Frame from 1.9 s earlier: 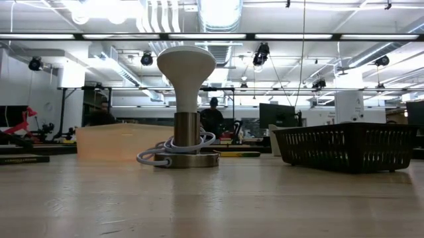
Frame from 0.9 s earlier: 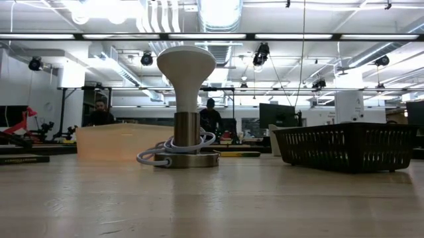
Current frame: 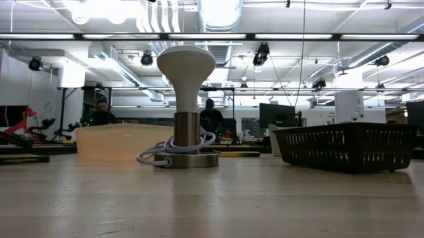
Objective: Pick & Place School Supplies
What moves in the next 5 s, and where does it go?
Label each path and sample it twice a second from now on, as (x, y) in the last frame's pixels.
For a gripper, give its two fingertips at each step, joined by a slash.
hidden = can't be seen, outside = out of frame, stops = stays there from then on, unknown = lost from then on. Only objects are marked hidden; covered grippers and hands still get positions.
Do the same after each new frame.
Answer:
robot's right gripper: outside outside outside outside outside outside outside outside outside outside (294, 22)/(295, 25)

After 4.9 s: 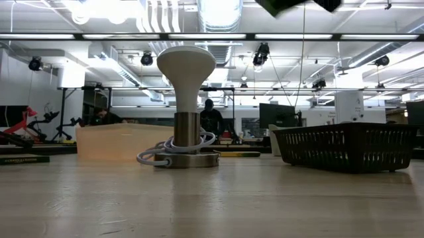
green rectangular block: (277, 2) (319, 59) (347, 125) (345, 147) (344, 156) stops
robot's left gripper: outside outside outside outside outside (122, 32)/(133, 9) (1, 32)/outside outside outside outside outside
robot's right gripper: (272, 7)/(273, 10) (330, 63)/(330, 65) (363, 133)/(363, 134) (346, 123)/(349, 126) (336, 103)/(336, 109) (309, 47)/(309, 60) outside outside/(260, 11) outside/(250, 12) stops

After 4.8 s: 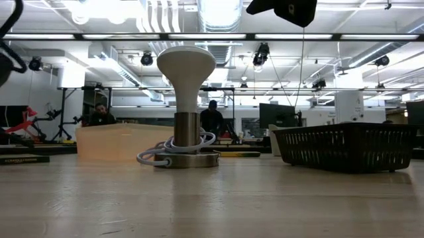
robot's left gripper: outside outside outside outside (83, 144)/(98, 109) (61, 125)/(76, 78) (38, 130)/(53, 82) (31, 138)/(47, 94) (14, 138)/(28, 91) (11, 147)/(19, 105) outside/(10, 121)
robot's right gripper: outside/(248, 11) outside/(248, 11) outside/(245, 4) outside (180, 26)/(188, 53) (133, 10)/(145, 33) (165, 19)/(169, 32) (169, 63)/(172, 69) (128, 61)/(137, 66) (134, 94)/(142, 96) (84, 123)/(95, 124)

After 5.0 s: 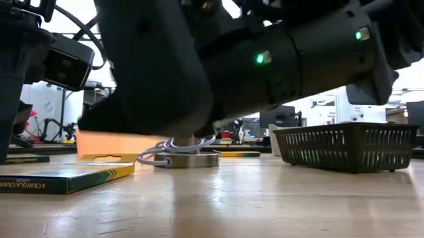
yellow and green Crayola crayon box: (65, 175) (65, 175) (67, 175) (69, 175) (71, 175) (72, 174) (74, 174) (76, 172) (76, 171) stops
robot's left gripper: outside/(10, 121) outside/(3, 136) outside/(20, 136) (5, 167)/(41, 137) (27, 161)/(64, 128) (42, 161)/(80, 130) (46, 172)/(81, 137) (46, 173)/(82, 137) (67, 169)/(98, 136) (76, 162)/(105, 128) (78, 171)/(108, 138)
robot's right gripper: (84, 123)/(95, 124) (76, 149)/(86, 149) (90, 164)/(100, 163) (100, 175)/(109, 174) (107, 184)/(116, 183) (109, 188)/(118, 186) (113, 196)/(122, 194) (119, 202)/(127, 200) (119, 203)/(128, 200) (119, 203)/(128, 200) (113, 195)/(122, 193)

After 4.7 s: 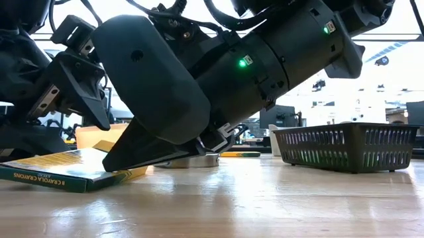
yellow and green Crayola crayon box: (77, 169) (76, 169) (77, 167) (79, 164) (79, 163) (79, 163) (104, 140) (124, 72) (144, 4) (137, 26) (132, 69)
robot's left gripper: (77, 161)/(106, 127) (84, 170)/(113, 136) (86, 169)/(109, 144) (94, 161)/(101, 153) (93, 161)/(99, 155) (94, 160)/(100, 154) (114, 137)/(120, 131) (136, 88)/(141, 83) (135, 2)/outside (133, 11)/(136, 9) (148, 58)/(150, 58)
robot's right gripper: (119, 201)/(127, 199) (115, 197)/(123, 195) (115, 197)/(123, 195) (116, 198)/(124, 196) (94, 144)/(103, 142) (149, 25)/(154, 27) outside outside (303, 20)/(303, 22) (299, 10)/(299, 13) (295, 3)/(296, 6)

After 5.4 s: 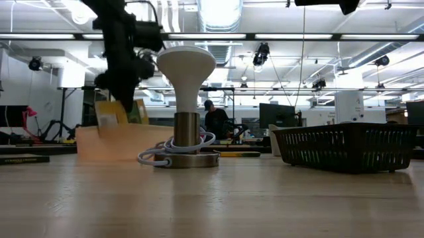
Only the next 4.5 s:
yellow and green Crayola crayon box: (122, 117) (142, 116) (142, 133) (137, 146) (136, 148) hidden hidden hidden hidden hidden
robot's left gripper: (124, 107)/(126, 107) (140, 112)/(141, 111) (145, 125)/(146, 123) (140, 135)/(142, 133) (136, 138)/(141, 135) (133, 115)/(140, 112) (136, 52)/(144, 46) (93, 32)/(105, 29) (12, 90)/(26, 96) (11, 123)/(22, 130)
robot's right gripper: outside/(295, 3) (288, 10)/(289, 13) (286, 12)/(288, 15) (286, 12)/(288, 15) (286, 12)/(288, 15) (286, 12)/(288, 15) (286, 11)/(287, 14) (289, 23)/(290, 26) (289, 21)/(290, 25) (286, 14)/(287, 19)

